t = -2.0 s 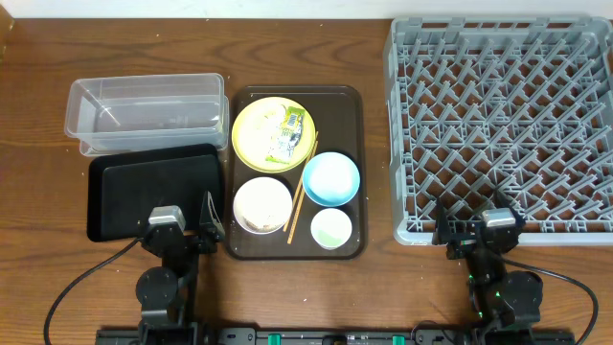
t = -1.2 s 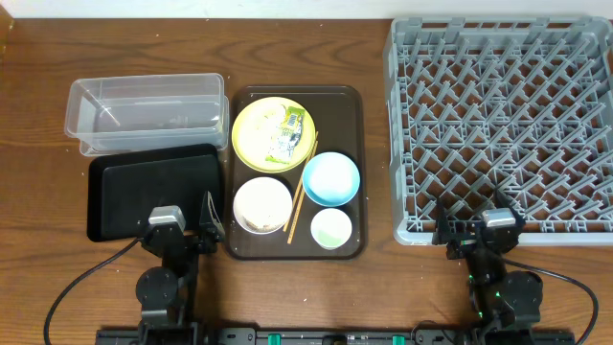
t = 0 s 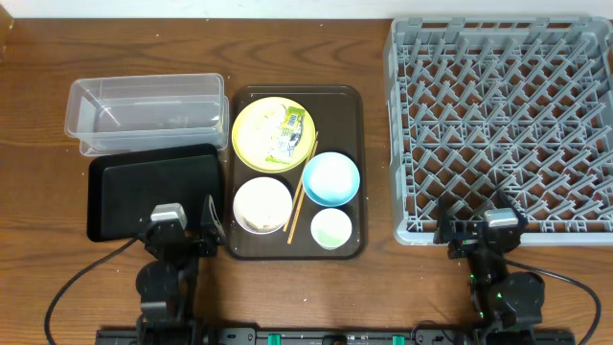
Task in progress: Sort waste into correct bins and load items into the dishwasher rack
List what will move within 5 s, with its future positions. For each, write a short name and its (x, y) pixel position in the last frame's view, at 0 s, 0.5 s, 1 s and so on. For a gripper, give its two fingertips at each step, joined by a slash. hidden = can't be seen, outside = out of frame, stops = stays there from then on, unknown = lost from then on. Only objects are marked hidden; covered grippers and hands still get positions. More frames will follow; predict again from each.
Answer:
green snack wrapper: (285, 134) (285, 134) (285, 134) (285, 134) (285, 134) (286, 133) (276, 129) (204, 135) (176, 133) (179, 127) (181, 121)
robot's left gripper: (168, 202)/(209, 198) (170, 181)/(212, 177) (180, 167)/(221, 162) (211, 117)/(250, 118) (271, 132)/(304, 140) (276, 147)/(294, 151) (280, 132)/(284, 133) (184, 104)/(188, 102) (173, 107)/(194, 90) (239, 108)/(273, 112) (255, 126)/(284, 137)
robot's right gripper: (442, 197)/(497, 191) (453, 169)/(511, 165) (435, 152)/(488, 143) (433, 147)/(486, 138) stops

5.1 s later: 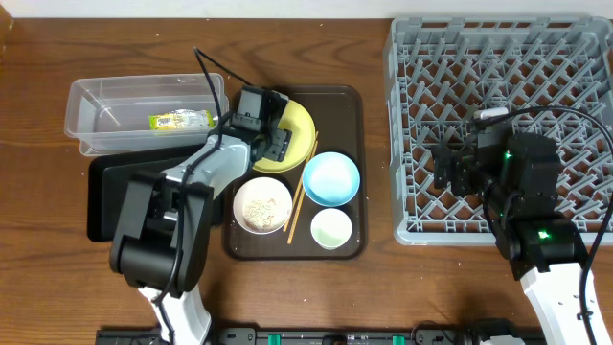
pale pink bowl: (262, 205) (262, 205) (262, 205) (262, 205) (262, 205) (262, 204) (259, 198) (219, 182) (199, 173) (184, 166) (176, 161)
rice: (261, 212) (261, 212) (261, 212) (261, 212) (261, 212) (260, 211) (258, 205) (218, 189) (197, 189) (181, 194) (174, 196)
robot's left gripper: (256, 129)/(282, 140) (263, 129)/(270, 131) (194, 94)/(206, 92) (186, 115)/(216, 106) (262, 168)/(292, 170) (286, 198)/(297, 199) (289, 200)/(290, 200) (247, 170)/(248, 170) (198, 156)/(199, 156) (167, 152)/(167, 151) (166, 150)/(165, 149)

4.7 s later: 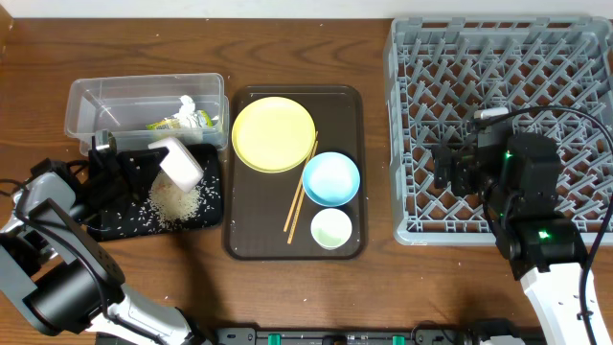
pale pink bowl: (178, 163) (174, 160) (172, 157) (201, 166) (242, 184) (256, 193) stops
white cup: (331, 228) (331, 228) (331, 228) (331, 228) (331, 228) (331, 228) (331, 228) (325, 215) (316, 199) (315, 130) (324, 129)
robot's left gripper: (166, 151)/(166, 150) (162, 146)/(162, 146) (163, 148)/(163, 147) (190, 152)/(191, 152) (268, 187)/(269, 187) (271, 195)/(286, 199) (284, 189)/(307, 197) (310, 225)/(319, 229) (301, 189)/(302, 189) (303, 124)/(304, 124) (313, 135)/(313, 135)
robot's right gripper: (433, 147)/(486, 138) (433, 147)/(486, 138) (433, 147)/(486, 138) (433, 147)/(486, 137) (433, 147)/(486, 138) (433, 149)/(485, 140) (433, 149)/(485, 140) (433, 151)/(485, 141) (433, 145)/(486, 136) (368, 150)/(396, 121) (345, 165)/(349, 121)

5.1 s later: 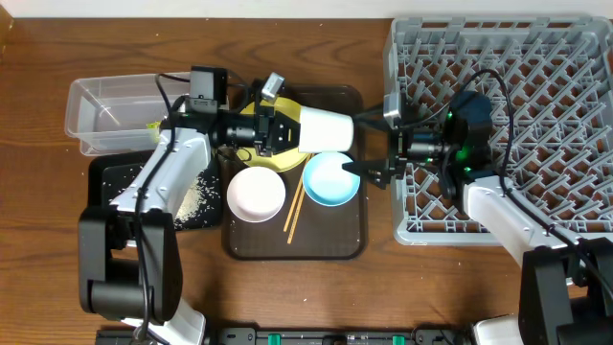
white cup: (326, 130) (330, 131) (333, 132) (343, 120) (376, 77) (448, 37) (525, 53) (510, 144) (508, 177) (508, 181) hidden
robot's left gripper: (315, 136)/(315, 136) (324, 142)/(325, 142) (324, 142)/(324, 141) (312, 140)/(322, 134) (249, 143)/(268, 136) (223, 138)/(247, 134) (222, 140)/(246, 136) (222, 144)/(246, 139) (223, 146)/(246, 140) (219, 149)/(246, 143) (201, 170)/(230, 163)
robot's right gripper: (343, 165)/(347, 120) (342, 156)/(345, 118) (341, 152)/(342, 126) (346, 138)/(351, 116) (381, 84)/(393, 72) (451, 47)/(479, 46) (516, 65)/(548, 69) (502, 138)/(532, 143) (499, 168)/(528, 175) (481, 156)/(531, 170) (386, 115)/(424, 103)

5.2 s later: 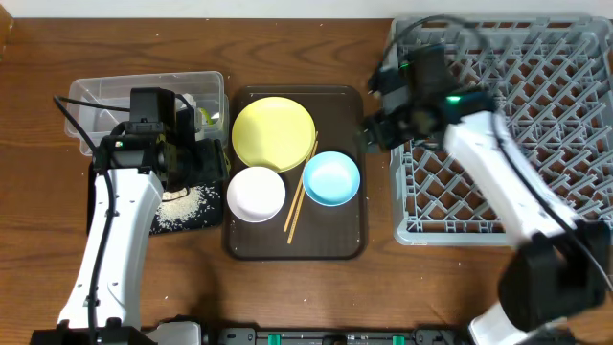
pale pink bowl: (256, 195) (256, 195) (256, 195) (256, 195) (256, 195) (256, 195) (256, 195) (256, 195) (256, 195) (256, 195) (269, 184)
light blue bowl: (331, 179) (335, 172) (364, 124) (425, 31) (438, 25) (430, 40) hidden hidden (416, 77) stops
robot's left gripper: (199, 170)/(228, 163) (199, 170)/(228, 163) (198, 170)/(228, 163) (198, 170)/(228, 163) (198, 170)/(228, 163) (198, 170)/(228, 163) (198, 170)/(228, 163) (191, 172)/(224, 164) (129, 203)/(163, 175) (124, 208)/(157, 179) (124, 208)/(157, 179)
robot's right gripper: (355, 137)/(389, 121) (347, 167)/(353, 164) (380, 88)/(380, 88) outside (479, 24)/(479, 24) (462, 36)/(462, 36) (444, 72)/(454, 69) (389, 65)/(420, 55) (292, 152)/(314, 136) (279, 188)/(286, 182) (292, 162)/(292, 162)

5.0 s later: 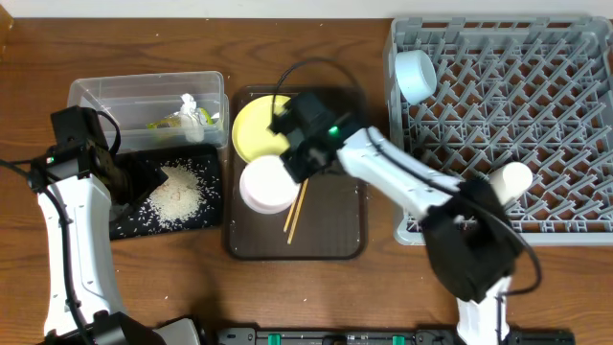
pale pink bowl: (269, 184) (371, 70) (474, 21) (505, 41) hidden hidden hidden (464, 65) stops
wooden chopstick: (303, 193) (303, 193) (303, 193) (303, 193) (303, 193) (303, 193) (303, 193) (303, 193) (305, 193) (314, 193) (328, 193)
robot's right gripper: (292, 162)/(292, 162) (419, 42)/(419, 42) (520, 5)/(520, 5) (521, 29)/(521, 29) (510, 42)/(510, 42) (476, 76)/(480, 75) (385, 81)/(409, 76) (301, 169)/(323, 164) (299, 195)/(318, 191) (313, 197)/(322, 195) (329, 192)/(329, 192)

